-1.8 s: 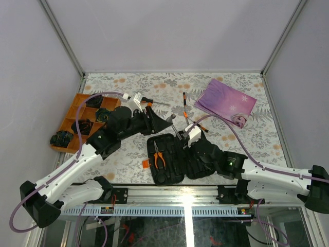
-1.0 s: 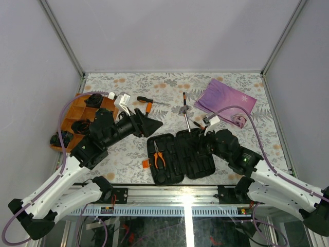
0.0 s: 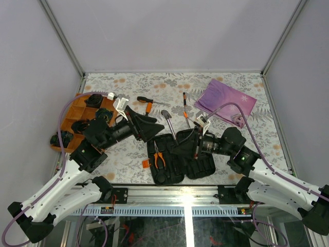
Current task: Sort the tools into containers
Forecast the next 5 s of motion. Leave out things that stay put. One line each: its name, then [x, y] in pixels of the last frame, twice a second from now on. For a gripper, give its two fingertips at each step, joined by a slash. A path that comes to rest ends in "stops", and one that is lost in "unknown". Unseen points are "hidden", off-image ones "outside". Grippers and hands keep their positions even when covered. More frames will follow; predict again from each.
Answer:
claw hammer: [175, 139] [174, 141] [168, 139] [169, 138] [166, 137] [164, 137] [165, 136] [172, 133] [178, 131] [183, 132] [183, 136]
robot's left gripper: [158, 120]/[164, 125] [156, 120]/[162, 127] [166, 121]/[168, 124] [168, 120]/[168, 121] [162, 119]/[163, 120] [160, 120]/[161, 120] [161, 120]/[161, 120] [160, 120]/[162, 120] [156, 122]/[164, 121] [154, 123]/[164, 122] [151, 124]/[162, 123]
robot's right gripper: [172, 150]/[172, 148] [171, 152]/[171, 150] [165, 150]/[165, 148] [165, 148]/[165, 145] [174, 140]/[179, 133] [165, 149]/[174, 140] [162, 144]/[168, 139] [164, 142]/[166, 141] [176, 134]/[179, 133] [181, 136]/[184, 135] [182, 140]/[184, 140]

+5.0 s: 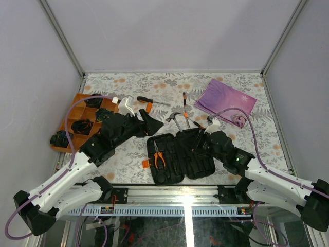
claw hammer: [184, 136] [188, 140] [190, 142] [191, 145] [190, 147] [186, 151] [181, 153] [178, 153] stops
black tool case: [181, 156] [181, 156] [181, 156] [182, 157] [186, 157] stops
orange-handled pliers: [159, 156] [159, 156] [159, 156] [161, 157] [165, 158] stops
robot's left gripper: [151, 124]/[162, 123] [145, 131]/[156, 128] [144, 142]/[155, 139] [148, 158]/[157, 155] [158, 162]/[167, 159] [155, 155]/[163, 152] [154, 157]/[161, 154] stops
robot's right gripper: [182, 140]/[184, 140] [184, 143]/[186, 143] [189, 144]/[191, 144] [187, 150]/[189, 150] [189, 152]/[190, 152] [183, 155]/[185, 156] [179, 157]/[180, 158] [176, 158]/[177, 158] [175, 158]/[177, 159] [172, 158]/[173, 159] [175, 157]/[176, 158]

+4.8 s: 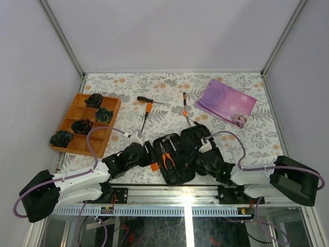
robot's left gripper: [154, 158]/[161, 156] [154, 158]/[162, 156] [154, 158]/[162, 156] [155, 158]/[162, 156] [155, 159]/[162, 157] [152, 154]/[160, 151] [155, 153]/[162, 151] [156, 155]/[163, 153] [158, 154]/[162, 153] [160, 153]/[164, 152] [160, 152]/[164, 151]
robot's right gripper: [174, 158]/[176, 159] [174, 159]/[175, 160] [174, 159]/[176, 161] [173, 157]/[179, 160] [172, 156]/[180, 155] [178, 152]/[182, 151] [175, 151]/[177, 150] [175, 153]/[176, 152] [176, 152]/[176, 152] stops

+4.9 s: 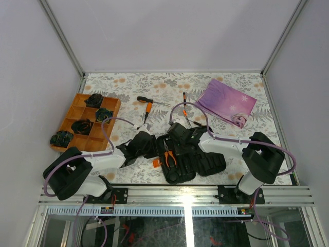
robot's left gripper: [160, 152]/[164, 151] [160, 152]/[164, 151] [160, 152]/[164, 151] [158, 151]/[161, 150] [151, 147]/[159, 146] [144, 142]/[153, 140] [134, 133]/[143, 129] [128, 134]/[138, 131] [121, 130]/[132, 127] stops
robot's right gripper: [178, 152]/[178, 152] [178, 153]/[178, 153] [178, 154]/[182, 152] [191, 152]/[197, 150] [189, 160]/[193, 159] [191, 151]/[197, 150] [196, 129]/[204, 128] [179, 113]/[186, 112] [156, 109]/[166, 109] [142, 98]/[152, 96] [142, 105]/[149, 98]

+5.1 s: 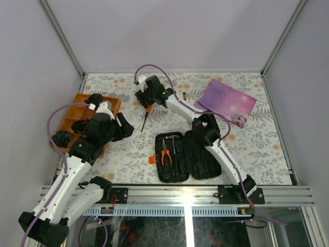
black-handled screwdriver: [152, 101] [152, 101] [155, 101] [166, 102] [170, 104] [170, 95] [173, 89] [188, 107] [194, 117] [196, 121] [197, 124]
robot's left gripper: [121, 131]/[132, 127] [121, 131]/[133, 128] [121, 131]/[133, 128] [121, 131]/[133, 128] [122, 131]/[133, 128] [122, 131]/[133, 128] [119, 126]/[133, 121] [128, 113]/[139, 105] [131, 117]/[140, 108] [132, 117]/[141, 108] [128, 114]/[137, 106]
robot's right gripper: [142, 104]/[149, 97] [145, 103]/[149, 98] [151, 100]/[153, 98] [163, 100]/[165, 99] [169, 108]/[173, 105] [169, 107]/[172, 105] [171, 87]/[174, 86] [187, 107]/[191, 105] [192, 120]/[195, 118] [194, 121]/[197, 120] [194, 124]/[198, 123]

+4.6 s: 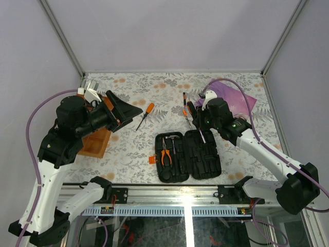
black-handled screwdriver: [196, 121] [197, 125] [191, 126] [179, 141] [177, 150] [178, 156] [183, 155] [184, 152] [183, 148] [178, 145] [172, 144]
robot's left gripper: [133, 118]/[141, 109] [129, 114]/[138, 106] [132, 122]/[143, 114] [131, 123]/[143, 118] [133, 126]/[146, 122] [152, 140]/[166, 142] [166, 153]/[178, 160] [172, 159]/[180, 164] [175, 160]/[180, 163] [172, 156]/[176, 159] [164, 151]/[169, 152]
robot's right gripper: [194, 122]/[197, 120] [194, 124]/[198, 123] [191, 123]/[194, 121] [176, 141]/[178, 137] [174, 157]/[173, 152] [179, 156]/[178, 152] [186, 155]/[185, 151] [186, 153]/[184, 149] [185, 152]/[183, 148] [186, 153]/[182, 140] [184, 147]/[190, 131]

